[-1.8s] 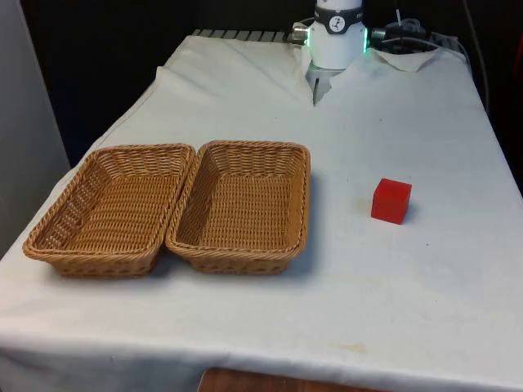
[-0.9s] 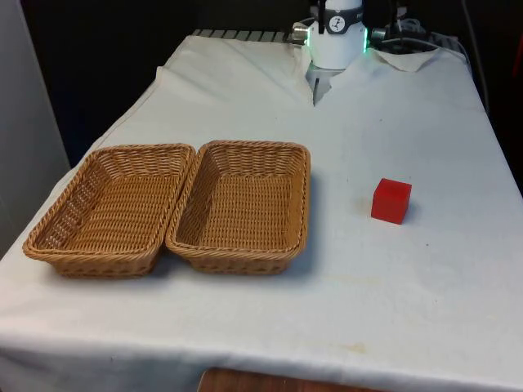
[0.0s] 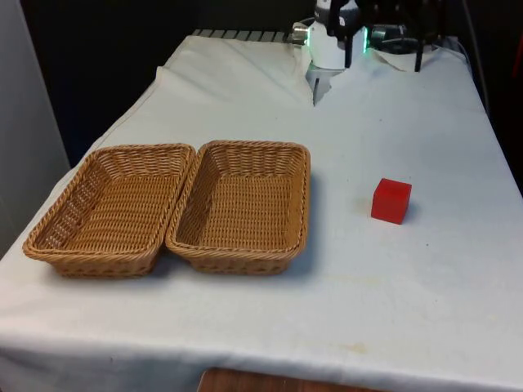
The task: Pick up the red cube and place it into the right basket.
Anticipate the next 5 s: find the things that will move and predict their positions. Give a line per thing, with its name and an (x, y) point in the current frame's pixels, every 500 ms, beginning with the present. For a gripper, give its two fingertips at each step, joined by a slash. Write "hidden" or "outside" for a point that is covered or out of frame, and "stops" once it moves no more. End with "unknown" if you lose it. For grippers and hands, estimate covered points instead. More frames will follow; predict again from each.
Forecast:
red cube: (391, 201) (391, 201) (391, 201) (391, 201) (391, 201) (391, 201) (391, 201) (392, 202) (395, 189) (397, 171) (389, 157)
black two-finger gripper: (347, 66)/(417, 70) (360, 87)/(428, 91) (362, 113)/(427, 120) (368, 139)/(431, 147) (377, 161)/(439, 170) (373, 176)/(434, 186) (368, 190)/(427, 201) (373, 199)/(414, 207) (377, 187)/(413, 194) (378, 170)/(416, 176) (370, 157)/(409, 162)

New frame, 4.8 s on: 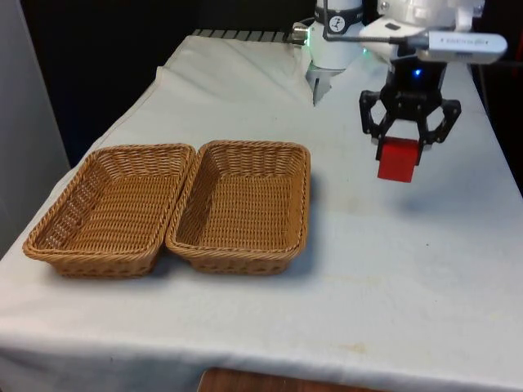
red cube: (398, 159) (376, 154) (354, 149) (328, 146) (290, 146) (256, 147) (221, 148) (191, 151) (161, 156) (132, 163) (123, 184)
black two-finger gripper: (378, 158)/(418, 164) (356, 154)/(396, 159) (335, 150)/(374, 153) (309, 146)/(348, 149) (271, 147)/(310, 150) (238, 146)/(276, 151) (204, 147)/(241, 153) (173, 150)/(209, 157) (144, 154)/(180, 161) (115, 159)/(151, 167) (104, 177)/(142, 186)

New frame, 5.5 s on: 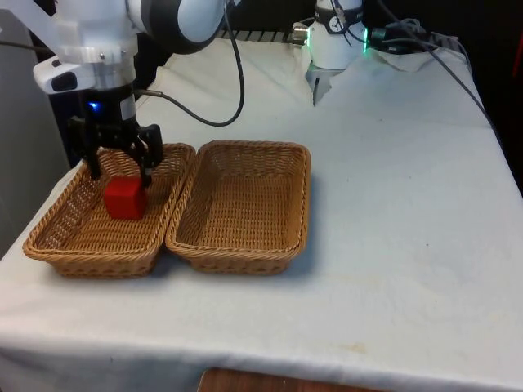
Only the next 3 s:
black two-finger gripper: (96, 177)/(147, 186) (88, 161)/(142, 170) (96, 146)/(153, 155) (114, 132)/(175, 140) (139, 124)/(202, 133) (160, 120)/(225, 127) (177, 125)/(242, 128)

